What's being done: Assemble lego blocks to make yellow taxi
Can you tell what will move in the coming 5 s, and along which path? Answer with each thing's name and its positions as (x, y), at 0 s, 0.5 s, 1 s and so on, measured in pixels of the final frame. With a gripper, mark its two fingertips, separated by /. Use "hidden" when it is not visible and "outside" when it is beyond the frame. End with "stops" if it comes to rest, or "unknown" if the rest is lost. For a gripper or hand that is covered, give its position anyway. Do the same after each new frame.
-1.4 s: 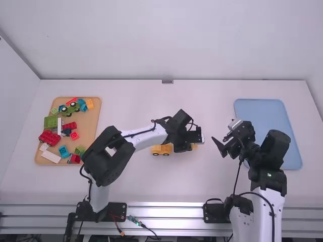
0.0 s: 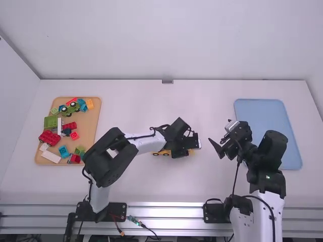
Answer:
yellow lego brick: (190, 150) (190, 150) (189, 150) (189, 150) (189, 150) (189, 150) (189, 151) (187, 152) (188, 152) (187, 148) (187, 143)
robot's left gripper: (186, 146)/(188, 154) (178, 142)/(181, 161) (156, 102)/(164, 125) (145, 104)/(154, 126) (147, 121)/(149, 143) (147, 117)/(151, 139) stops
robot's right gripper: (209, 138)/(228, 121) (209, 139)/(228, 121) (200, 134)/(215, 117) (196, 144)/(195, 124) (195, 145)/(193, 126) (193, 155)/(191, 136) (193, 156)/(190, 139) (191, 160)/(187, 141) (192, 163)/(188, 145) (189, 156)/(186, 143) (186, 149)/(186, 145)

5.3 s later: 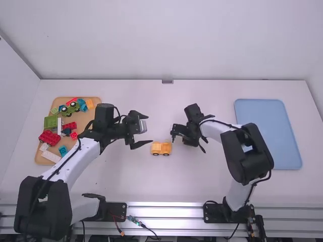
yellow lego brick: (187, 141) hidden hidden (202, 118) (199, 127) (197, 136) (194, 144) stops
robot's left gripper: (148, 118)/(152, 140) (148, 118)/(152, 140) (148, 111)/(154, 132) (147, 109)/(154, 131) (147, 109)/(154, 131) (147, 110)/(154, 131) (148, 110)/(155, 132) (148, 111)/(154, 132) (148, 116)/(153, 137) (152, 124)/(154, 146) (155, 130)/(154, 152)
robot's right gripper: (185, 141)/(186, 136) (179, 117)/(183, 115) (199, 92)/(202, 95) (205, 122)/(206, 127) (198, 141)/(199, 145) (196, 144)/(197, 149) (194, 140)/(200, 152) (194, 120)/(207, 135) (194, 111)/(214, 115) (195, 119)/(216, 112) (195, 148)/(205, 131)

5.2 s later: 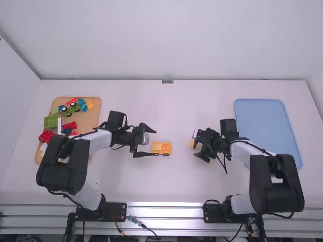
yellow lego brick: (194, 145) (194, 146) (194, 145) (194, 145) (194, 145) (194, 145) (194, 145) (194, 144) (194, 144) (189, 142) (175, 142)
robot's left gripper: (156, 133)/(155, 154) (159, 135)/(158, 154) (158, 140)/(160, 159) (159, 139)/(160, 158) (163, 139)/(163, 159) (162, 144)/(163, 159) (163, 142)/(163, 156) stops
robot's right gripper: (194, 154)/(201, 135) (194, 156)/(195, 137) (193, 155)/(191, 139) (193, 153)/(191, 137) (193, 151)/(191, 139) (193, 150)/(191, 140) (193, 149)/(192, 140) (193, 147)/(193, 141) (193, 147)/(193, 141) (189, 145)/(188, 140) (175, 145)/(174, 139)

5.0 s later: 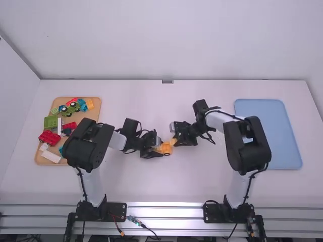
yellow lego brick: (175, 142) (167, 146) (166, 147) (167, 147) (167, 146) (167, 147) stops
robot's right gripper: (175, 145)/(174, 139) (170, 149)/(169, 143) (168, 151)/(168, 145) (168, 150)/(167, 145) (167, 149)/(167, 143) (167, 151)/(167, 145) (167, 153)/(168, 146) (170, 154)/(171, 141) (174, 144)/(174, 144) (170, 146)/(170, 146) (168, 147)/(168, 147)

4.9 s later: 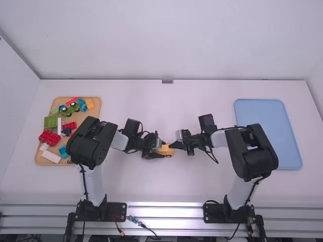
robot's left gripper: (165, 145)/(165, 156) (166, 145)/(165, 156) (166, 145)/(165, 156) (166, 145)/(165, 156) (166, 145)/(165, 156) (166, 145)/(165, 156) (166, 144)/(165, 156) (165, 144)/(165, 156) (166, 141)/(165, 153) (167, 134)/(166, 152) (153, 115)/(156, 130)
robot's right gripper: (169, 146)/(169, 146) (167, 148)/(167, 148) (165, 149)/(165, 149) (167, 147)/(167, 147) (165, 147)/(165, 147) (165, 150)/(165, 150) (167, 150)/(167, 150) (179, 136)/(184, 126) (183, 132)/(197, 119) (184, 130)/(199, 117) (185, 128)/(200, 115)

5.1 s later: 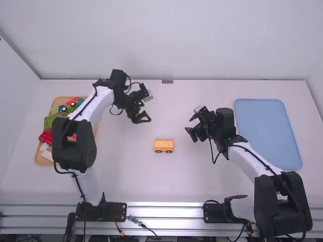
robot's left gripper: (144, 106)/(151, 121) (85, 95)/(104, 95) (75, 100)/(94, 95) (75, 99)/(94, 93) (79, 101)/(94, 95) (84, 106)/(98, 99) (86, 107)/(99, 101) (86, 105)/(99, 99) (87, 106)/(98, 101) stops

